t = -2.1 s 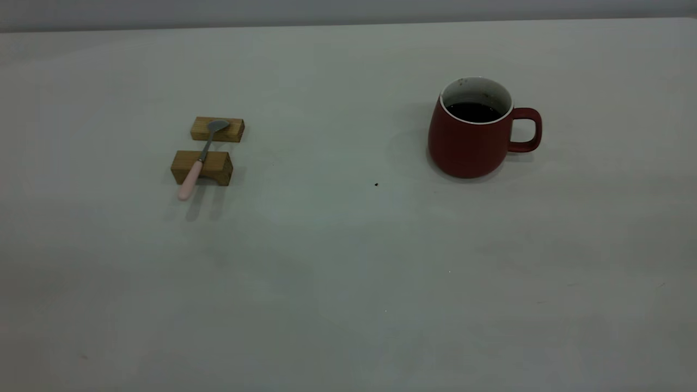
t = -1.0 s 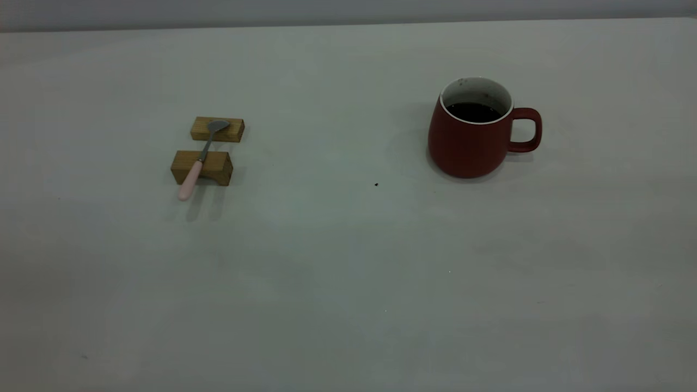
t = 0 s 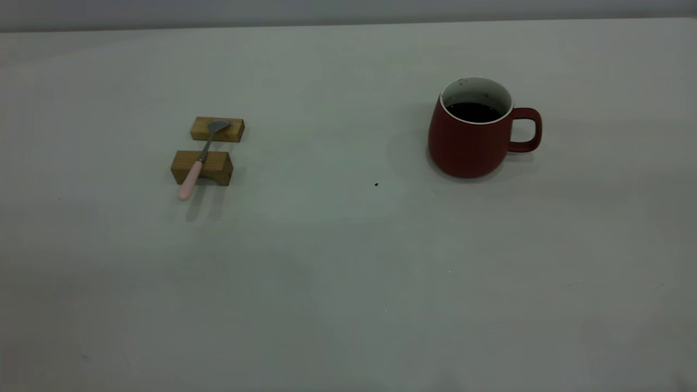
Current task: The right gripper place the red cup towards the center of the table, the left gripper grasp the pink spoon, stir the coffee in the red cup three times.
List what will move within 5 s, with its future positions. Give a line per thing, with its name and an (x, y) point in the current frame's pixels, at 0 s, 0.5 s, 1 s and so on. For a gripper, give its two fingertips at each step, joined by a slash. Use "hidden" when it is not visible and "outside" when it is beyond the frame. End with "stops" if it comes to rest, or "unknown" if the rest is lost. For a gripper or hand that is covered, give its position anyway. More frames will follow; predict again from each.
red cup: (478, 128) (478, 128) (478, 128) (478, 128) (429, 130) (378, 132) (344, 132) stops
robot's right gripper: outside outside (583, 105)/(590, 65) (552, 129)/(556, 93) (513, 141)/(517, 109) (430, 156)/(431, 121) (378, 142)/(385, 109) (420, 14)/(449, 21) outside outside outside

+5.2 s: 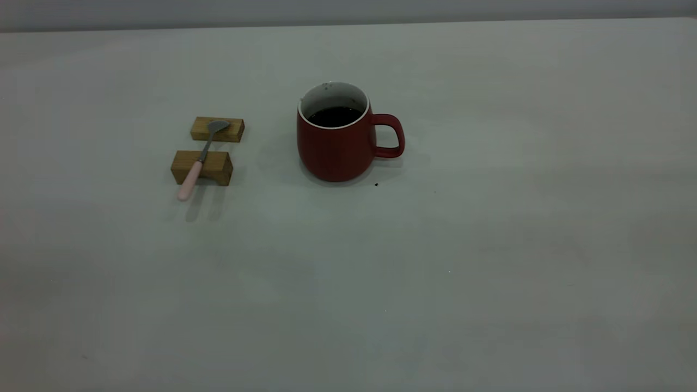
pink-handled spoon: (203, 159) (203, 159) (203, 159) (203, 159) (203, 159) (203, 159) (203, 159) (203, 159) (222, 128) (257, 73) (289, 28)
robot's left gripper: outside outside outside outside outside outside/(19, 103) (135, 162)/(181, 162) (165, 183)/(208, 182) (181, 194)/(216, 193) (192, 170)/(204, 168) (328, 7)/outside

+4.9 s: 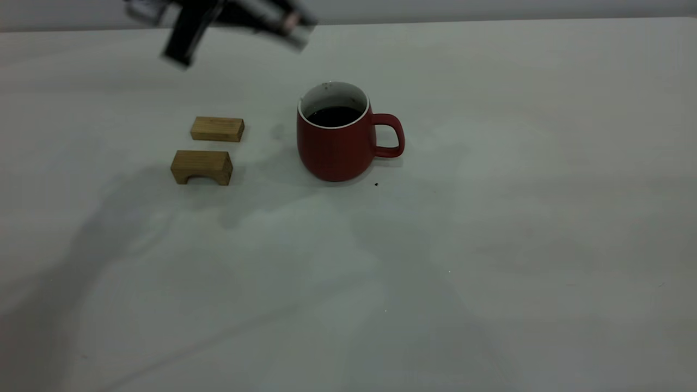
pink-handled spoon: (286, 26) (303, 36) (320, 45) (333, 58) (340, 78) (367, 74) (369, 83) (368, 93) (364, 98) (359, 103) (355, 105)
robot's left gripper: (305, 41)/(313, 27) outside outside (385, 17)/(381, 11) (384, 56)/(380, 50) (396, 40)/(392, 33) (366, 69)/(363, 64) (400, 69)/(396, 62) (380, 81)/(378, 74) (368, 75)/(367, 67) (350, 108)/(361, 69)

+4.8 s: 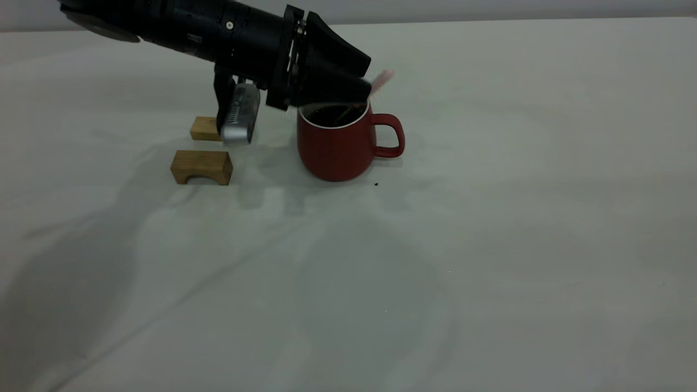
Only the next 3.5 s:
robot's left gripper: (367, 98)/(368, 69) (216, 106)/(256, 77) outside outside outside outside outside outside

